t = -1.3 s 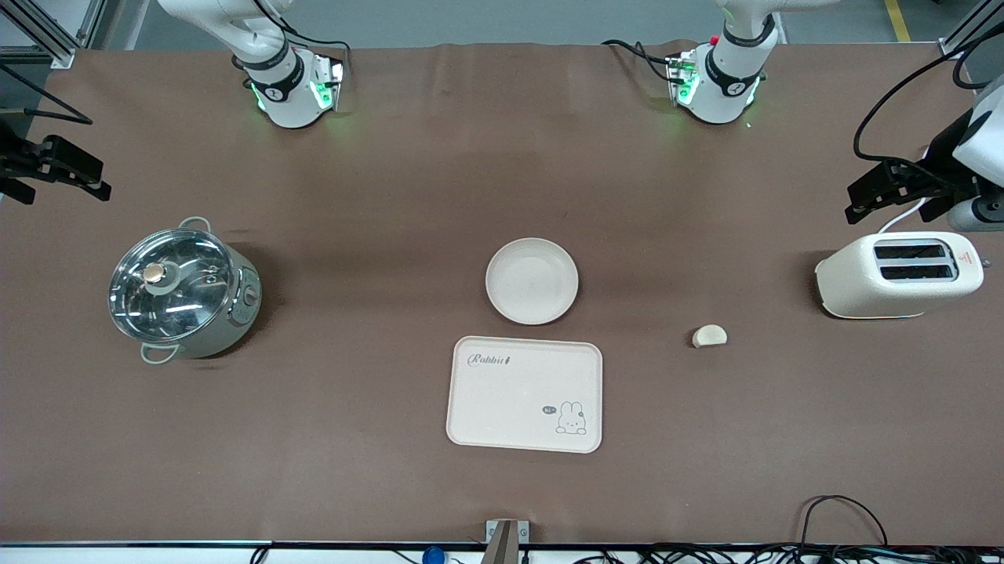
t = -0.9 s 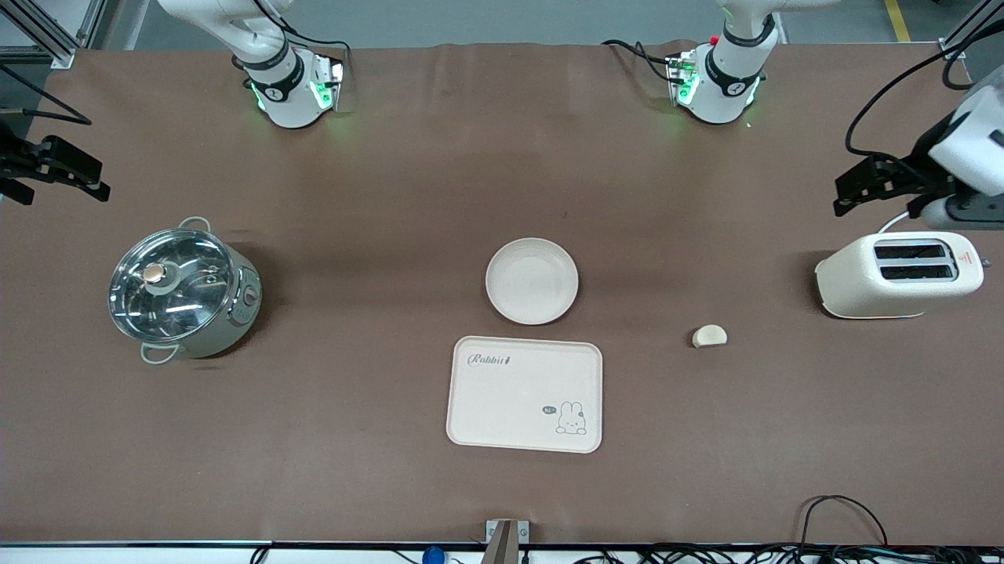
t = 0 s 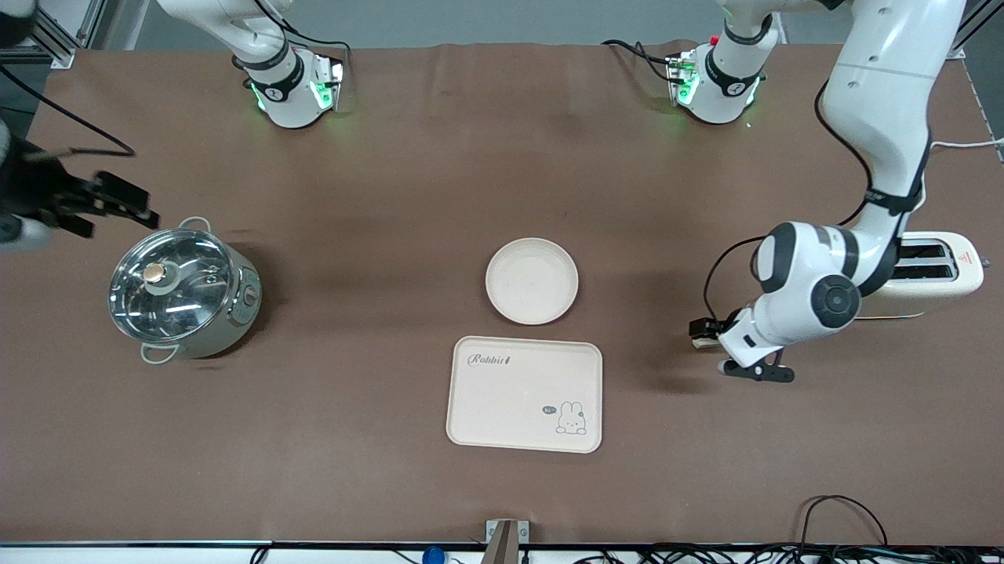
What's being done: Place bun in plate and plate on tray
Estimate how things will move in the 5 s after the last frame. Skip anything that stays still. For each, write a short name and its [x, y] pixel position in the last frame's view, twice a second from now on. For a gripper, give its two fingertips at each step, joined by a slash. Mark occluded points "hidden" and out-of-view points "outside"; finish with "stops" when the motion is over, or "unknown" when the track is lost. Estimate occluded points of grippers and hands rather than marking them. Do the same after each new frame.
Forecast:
small pale bun: [709, 335] hidden hidden hidden hidden [529, 293] [532, 300] [532, 319] [522, 357] [511, 395] [508, 406]
round cream plate: [532, 280] [532, 280] [532, 280] [532, 280] [532, 280] [532, 280] [536, 286] [539, 304] [529, 342] [520, 381] [518, 392]
robot's left gripper: [694, 337]/[735, 342] [691, 343]/[719, 348] [687, 344]/[692, 345] [585, 314]/[590, 313] [528, 307]/[546, 302] [559, 322]/[601, 314] [728, 350]/[783, 353] [837, 254]/[907, 252] [869, 235]/[940, 239] [867, 228]/[941, 233] [857, 222]/[929, 225]
robot's right gripper: [101, 235]/[161, 226] [202, 285]/[254, 275] [249, 290]/[298, 282] [318, 293]/[362, 288] [424, 272]/[464, 275] [470, 284]/[496, 288] [490, 287]/[493, 288] [501, 289]/[503, 289] [490, 343]/[492, 343] [470, 383]/[472, 384] [467, 383]/[474, 385]

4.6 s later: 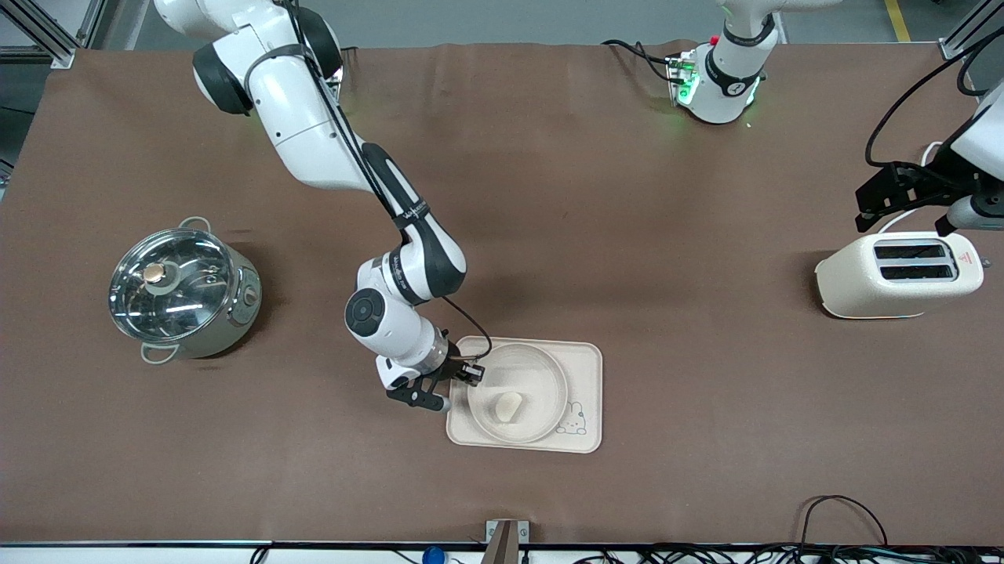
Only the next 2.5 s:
robot's right gripper: [473, 382]/[475, 382] [459, 385]/[472, 388] [415, 368]/[455, 375] [293, 359]/[339, 359] [126, 259]/[187, 257] outside/[64, 186]

